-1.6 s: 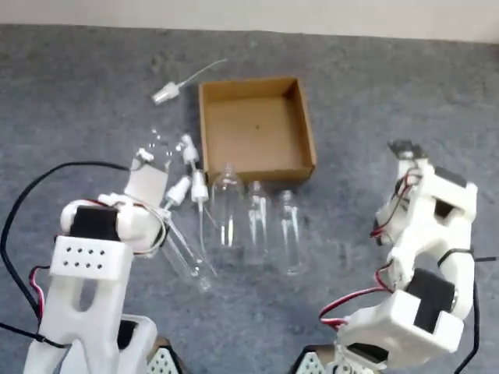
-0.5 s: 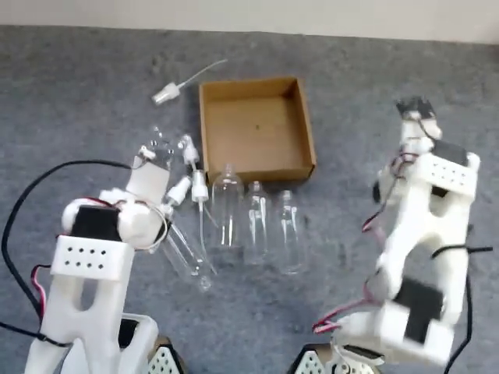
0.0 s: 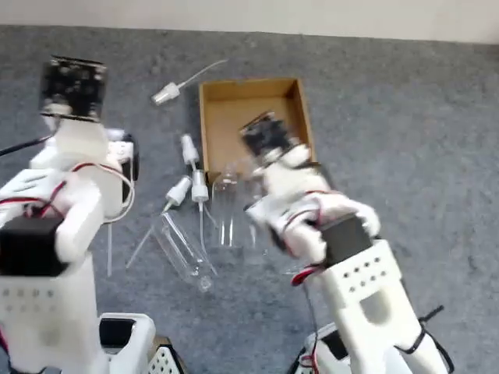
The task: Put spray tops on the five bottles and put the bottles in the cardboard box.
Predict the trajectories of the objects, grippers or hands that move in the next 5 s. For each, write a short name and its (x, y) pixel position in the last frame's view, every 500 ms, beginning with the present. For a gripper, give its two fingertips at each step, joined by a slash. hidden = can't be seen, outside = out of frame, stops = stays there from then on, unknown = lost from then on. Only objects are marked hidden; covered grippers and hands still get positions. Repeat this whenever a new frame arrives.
white spray top: (108, 204) (112, 182) (117, 160) (135, 161) (163, 178) (182, 192) (171, 189) (183, 172) (224, 134) (226, 93) (189, 103)
clear plastic bottle: (264, 212) (229, 229) (195, 246) (185, 248) (193, 239) (196, 231) (185, 222) (194, 206) (232, 173) (230, 136) (195, 145)
left gripper: (100, 144)/(123, 143) (94, 127)/(120, 124) (88, 110)/(117, 105) (106, 117)/(135, 112) (139, 140)/(167, 136) (161, 159)/(189, 156) (148, 164)/(179, 161) (153, 170)/(198, 172) (149, 172)/(204, 177) (155, 184)/(211, 197) (157, 178)/(217, 208)
right gripper: (256, 224)/(282, 209) (222, 243)/(246, 224) (187, 261)/(211, 240) (177, 262)/(200, 240) (182, 251)/(207, 230) (183, 239)/(210, 220) (174, 229)/(200, 212) (183, 220)/(211, 203) (211, 172)/(249, 161) (210, 134)/(248, 121) (174, 148)/(212, 133)

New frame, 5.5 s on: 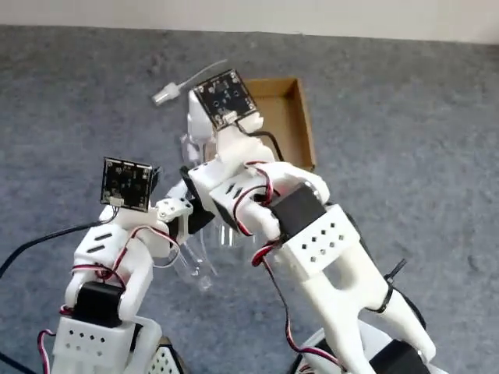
white spray top: (200, 129) (233, 90) (228, 77) (223, 68) hidden hidden hidden hidden hidden (229, 76) (229, 76)
clear plastic bottle: (201, 162) (230, 126) (226, 107) (222, 92) hidden hidden hidden hidden hidden (228, 100) (228, 100)
left gripper: (158, 168)/(215, 209) (140, 183)/(211, 189) (113, 194)/(171, 195) (92, 203)/(138, 199) (92, 203)/(138, 199) (92, 203)/(138, 199) (92, 204)/(138, 200) (92, 204)/(139, 200) (93, 200)/(139, 196) (95, 171)/(139, 167) (103, 109)/(143, 108)
right gripper: (182, 168)/(217, 154) (211, 118)/(246, 111) (211, 105)/(241, 99) (212, 96)/(237, 90) (213, 101)/(239, 93) (213, 105)/(241, 97) (210, 105)/(243, 97) (208, 102)/(245, 93) (215, 87)/(252, 78) (258, 93)/(293, 88) (316, 113)/(348, 111)

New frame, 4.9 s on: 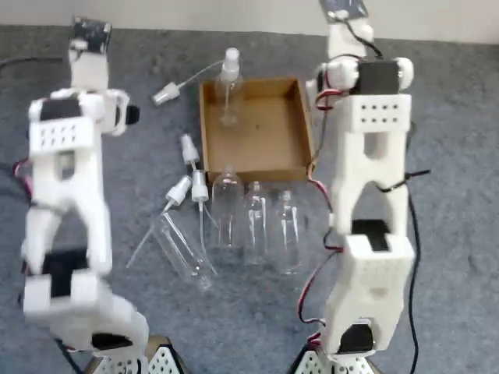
white spray top: (179, 87) (179, 87) (165, 97) (133, 117) (96, 139) (89, 143) (84, 141) hidden (17, 209) (37, 232) (37, 236)
left gripper: (95, 114)/(136, 114) (134, 92)/(170, 87) (139, 100)/(170, 96) (87, 122)/(114, 118) (21, 147)/(44, 143) (44, 139)/(70, 132) (64, 149)/(88, 143) (41, 170)/(59, 168) (12, 218)/(30, 212) (41, 212)/(62, 218) (26, 244)/(44, 248)
right gripper: (317, 97)/(349, 95) (315, 178)/(343, 175) (317, 204)/(344, 201) (317, 209)/(345, 206) (317, 209)/(345, 206) (317, 209)/(345, 206) (317, 209)/(345, 206) (317, 212)/(344, 209) (316, 213)/(343, 210) stops

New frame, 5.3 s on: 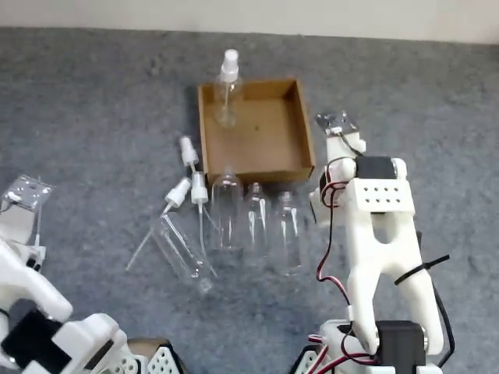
white spray top: (37, 238) (62, 228) (71, 227) (84, 227) (101, 217) (100, 219) (99, 221) (109, 212) (105, 213) (104, 213) (96, 238)
left gripper: (17, 263)/(33, 266) (42, 257)/(59, 260) (42, 247)/(58, 249) (56, 260)/(74, 265) (89, 247)/(108, 252) (82, 242)/(100, 248) (75, 237)/(92, 245) (73, 237)/(91, 246) (53, 210)/(71, 216) (80, 215)/(96, 222) (62, 236)/(80, 243)
right gripper: (315, 219)/(342, 216) (315, 219)/(342, 216) (314, 219)/(341, 216) (310, 221)/(338, 217) (310, 221)/(337, 218) (307, 223)/(335, 219) (305, 224)/(332, 220) stops

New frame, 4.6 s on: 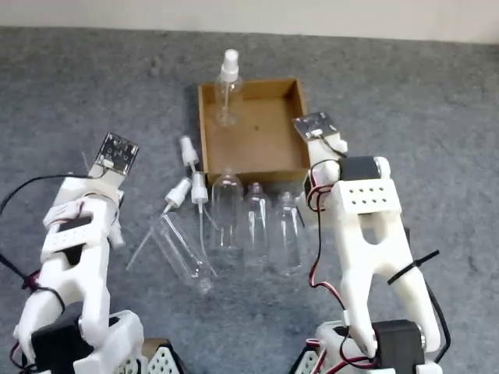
white spray top: (104, 213) (94, 244) (89, 246) (84, 248) hidden hidden hidden (94, 199) (101, 192) (109, 187) (111, 185)
clear plastic bottle: (289, 233) (289, 233) (289, 233) (289, 233) (289, 233) (289, 233) (289, 233) (289, 233) (337, 235) (360, 236) (365, 235)
white spray top: (166, 209) (166, 209) (166, 209) (166, 209) (161, 207) (154, 204) stops
left gripper: (87, 218)/(103, 224) (56, 240)/(74, 248) (75, 237)/(97, 249) (94, 235)/(120, 251) (88, 234)/(112, 250) (72, 232)/(91, 243) (81, 217)/(100, 221) (84, 205)/(104, 207) (92, 196)/(113, 198) (101, 193)/(123, 196) (104, 192)/(126, 196)
right gripper: (303, 225)/(331, 221) (303, 225)/(331, 221) (303, 226)/(331, 221) (303, 226)/(331, 222) (304, 231)/(332, 226) (301, 238)/(330, 232) (283, 242)/(315, 233) (274, 232)/(304, 225) (320, 228)/(349, 228) (342, 228)/(371, 230) (346, 228)/(376, 230)

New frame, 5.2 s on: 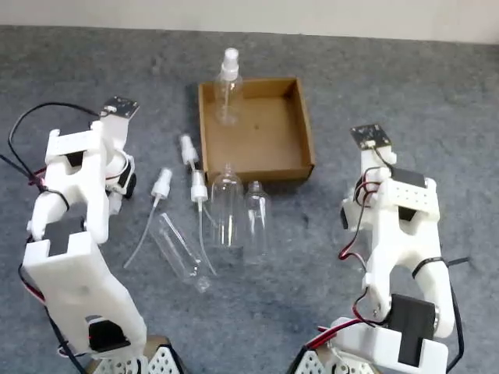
white spray top: (111, 185) (93, 173) hidden hidden hidden (97, 209) (95, 174) (109, 145) (121, 151) (123, 156) (129, 158)
clear plastic bottle: (365, 235) (363, 243) (368, 234) (370, 233) (369, 240) (306, 208) (235, 218) (213, 233) stops
left gripper: (104, 192)/(126, 196) (86, 175)/(106, 176) (90, 183)/(109, 186) (91, 190)/(110, 192) (92, 192)/(111, 194) (88, 166)/(110, 164) (57, 135)/(86, 124) (65, 113)/(94, 101) (79, 117)/(107, 105) (82, 123)/(113, 111) (89, 125)/(120, 112)
right gripper: (346, 228)/(376, 230) (345, 239)/(375, 240) (352, 223)/(381, 224) (352, 221)/(382, 223) (350, 232)/(379, 234) (293, 216)/(323, 204) (210, 219)/(244, 203) (181, 234)/(215, 213) (178, 238)/(212, 216) stops

